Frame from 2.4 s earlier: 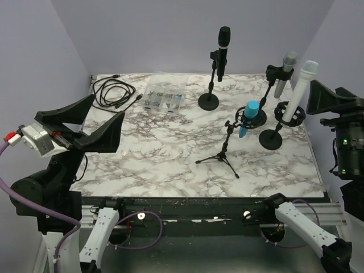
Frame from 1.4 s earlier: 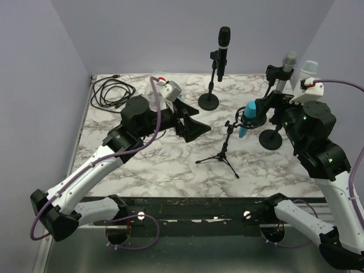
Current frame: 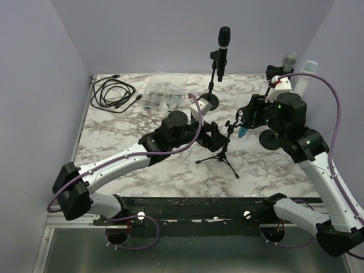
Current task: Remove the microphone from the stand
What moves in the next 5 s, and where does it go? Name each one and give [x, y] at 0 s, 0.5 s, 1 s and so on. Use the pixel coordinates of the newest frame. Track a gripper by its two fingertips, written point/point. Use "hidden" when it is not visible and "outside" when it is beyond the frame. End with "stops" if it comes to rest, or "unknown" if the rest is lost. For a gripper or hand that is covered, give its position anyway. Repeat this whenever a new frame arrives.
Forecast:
blue microphone: [249, 118] [254, 105] [263, 86] [226, 88] [191, 109] [179, 120] [147, 115] [117, 131] [107, 117] [109, 113] [112, 112]
robot's left gripper: [216, 129]/[230, 140] [209, 126]/[223, 137] [202, 124]/[218, 136] [184, 118]/[202, 128] [168, 114]/[186, 121] [183, 126]/[188, 129] [155, 118]/[161, 118] [119, 137]/[121, 132] [113, 120]/[113, 115] [111, 125]/[111, 117] [111, 128]/[111, 114]
robot's right gripper: [245, 108]/[260, 107] [248, 97]/[260, 97] [265, 71]/[279, 70] [242, 62]/[252, 59] [186, 101]/[191, 101] [184, 99]/[189, 99] [198, 88]/[215, 90] [229, 81]/[252, 86] [239, 88]/[264, 91] [247, 86]/[273, 89] [246, 90]/[272, 92]

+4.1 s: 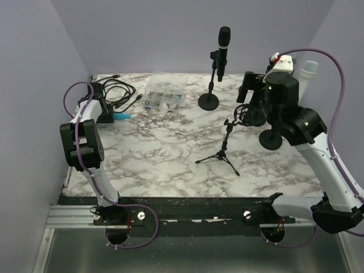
robot's left gripper: [113, 120]/[112, 115] [111, 126]/[111, 116] [111, 126]/[112, 111] [137, 96]/[145, 82] [195, 136]/[204, 140] [210, 150]/[220, 150] [219, 153]/[226, 150] [223, 150]/[230, 148] [227, 150]/[229, 149] [225, 154]/[227, 152] [222, 152]/[222, 149]
robot's right gripper: [241, 88]/[267, 90] [246, 86]/[272, 89] [246, 95]/[271, 96] [235, 102]/[258, 98] [218, 122]/[235, 113] [217, 126]/[233, 117] [218, 124]/[234, 116] [217, 125]/[233, 117] [217, 126]/[233, 118] stops

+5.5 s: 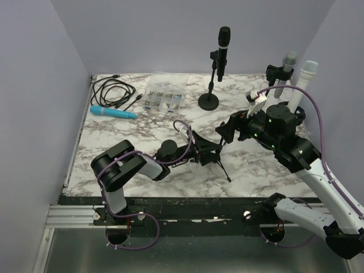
black tripod stand with shock mount: [224, 143] [224, 143] [224, 143] [224, 143] [223, 143] [222, 144] [221, 144] [220, 144] [220, 144] [220, 144] [216, 146]
robot's left gripper: [219, 154]/[220, 146] [212, 147]/[221, 146] [215, 149]/[221, 149] [215, 150]/[222, 150] [219, 153]/[221, 153] [219, 154]/[220, 152] [218, 155]/[217, 147] [210, 164]/[212, 156] [209, 140]/[215, 140] [216, 122]/[224, 124] [215, 140]/[221, 141]
robot's right gripper: [217, 127]/[233, 120] [217, 127]/[233, 120] [217, 127]/[233, 120] [217, 127]/[232, 120] [217, 127]/[232, 120] [216, 127]/[232, 120] [215, 127]/[230, 120] [214, 126]/[229, 119] [218, 116]/[233, 108] [230, 109]/[248, 103] [228, 111]/[246, 105]

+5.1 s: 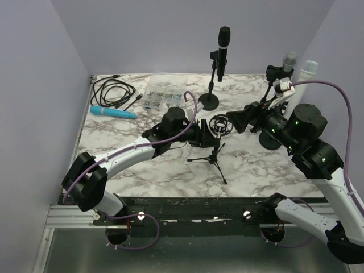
black microphone: [223, 53] [223, 53] [223, 53] [223, 53] [223, 54] [223, 56] [222, 57] [212, 69] [207, 74] stops
black round-base stand with clip: [211, 84] [211, 84] [211, 84] [211, 84] [210, 85] [210, 86] [209, 88] [202, 103] [198, 110] stops
robot's left gripper: [214, 143]/[220, 144] [210, 145]/[219, 147] [200, 134]/[210, 139] [185, 141]/[195, 147] [174, 145]/[186, 152] [168, 137]/[181, 144] [169, 129]/[183, 136] [172, 111]/[186, 118] [175, 80]/[189, 90] [189, 74]/[198, 88] [194, 78]/[200, 90]
robot's right gripper: [228, 112]/[245, 106] [225, 112]/[243, 107] [223, 91]/[244, 89] [214, 54]/[239, 54] [213, 48]/[236, 48] [223, 48]/[235, 48] [217, 55]/[225, 54] [206, 69]/[213, 65] [200, 76]/[206, 70] stops

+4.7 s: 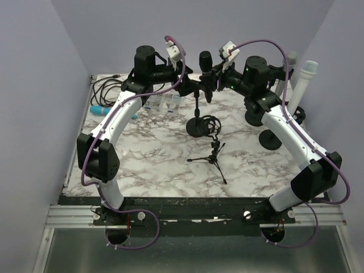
black microphone: [207, 76] [207, 76] [213, 66] [227, 48] [238, 56] [237, 61] [236, 64] [235, 65] [221, 69] [208, 81] [203, 88]
black round-base stand with clip: [197, 111] [197, 111] [197, 111] [197, 111] [198, 111] [198, 111] [198, 117] stops
robot's left gripper: [193, 72]/[201, 86] [196, 81]/[199, 88] [196, 84]/[198, 87] [198, 84]/[201, 88] [200, 85]/[203, 90] [200, 87]/[203, 92] [197, 103]/[201, 107] [193, 104]/[205, 114] [192, 92]/[204, 104] [200, 97]/[206, 102] [204, 102]/[205, 104]
robot's right gripper: [200, 77]/[206, 71] [200, 77]/[206, 71] [202, 76]/[208, 70] [221, 48]/[229, 43] [231, 54]/[240, 50] [230, 60]/[239, 56] [229, 62]/[238, 58] [228, 64]/[237, 59] [217, 66]/[225, 62] [201, 78]/[205, 75] [197, 86]/[200, 83]

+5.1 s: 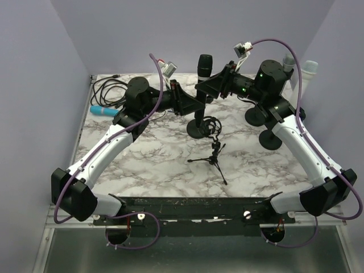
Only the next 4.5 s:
black microphone: [202, 89] [155, 95] [120, 107] [107, 114] [101, 121] [105, 123] [108, 123] stops
robot's left gripper: [203, 103]/[205, 105] [168, 102]/[171, 101] [123, 122]/[125, 117] [112, 122]/[113, 117] [107, 124]/[108, 120] [114, 127]/[114, 122] [116, 130]/[118, 117] [115, 122]/[117, 106] [124, 109]/[128, 93] [143, 95]/[151, 85]
robot's right gripper: [196, 86]/[199, 83] [198, 82]/[211, 77] [201, 82]/[215, 77] [203, 83]/[218, 78] [201, 84]/[216, 79] [201, 83]/[216, 78] [203, 83]/[218, 79] [221, 81]/[241, 76] [266, 82]/[293, 85] [285, 86]/[312, 95]

